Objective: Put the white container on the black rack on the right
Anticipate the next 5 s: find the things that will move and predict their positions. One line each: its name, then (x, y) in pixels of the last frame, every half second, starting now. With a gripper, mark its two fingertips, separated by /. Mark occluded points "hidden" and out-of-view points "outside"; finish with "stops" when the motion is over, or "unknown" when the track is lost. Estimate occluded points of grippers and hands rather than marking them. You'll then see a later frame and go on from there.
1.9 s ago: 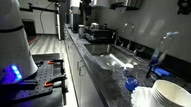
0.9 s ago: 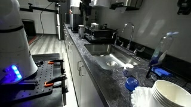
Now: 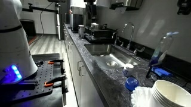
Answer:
gripper: (94, 22)/(90, 19) (97, 28)/(95, 25) (94, 37)/(97, 34) (94, 43)/(98, 40) (95, 43)/(99, 40) (104, 51)/(106, 47) (116, 61)/(118, 57) (120, 65)/(122, 61) (119, 66)/(121, 61) (120, 67)/(122, 61) (126, 70)/(126, 63)

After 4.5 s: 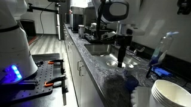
white pill bottle: (128, 70) (128, 70) (128, 70) (128, 70) (128, 70) (140, 67) (153, 66) (156, 68) (161, 67) (174, 73) (183, 78)
gripper: (120, 67)/(121, 61) (126, 69)/(126, 63) (125, 72)/(124, 66) (127, 74)/(126, 67) (127, 75)/(126, 70) (139, 73)/(137, 69) (155, 72)/(152, 67) (152, 73)/(150, 68) (156, 72)/(155, 67) (172, 79)/(171, 73) (181, 84)/(179, 79)

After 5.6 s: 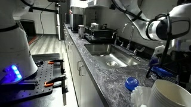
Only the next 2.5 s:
gripper: (182, 87)/(180, 81) (184, 87)/(181, 79) (181, 84)/(177, 75) (173, 75)/(169, 68) (163, 68)/(160, 62) (147, 61)/(144, 56)

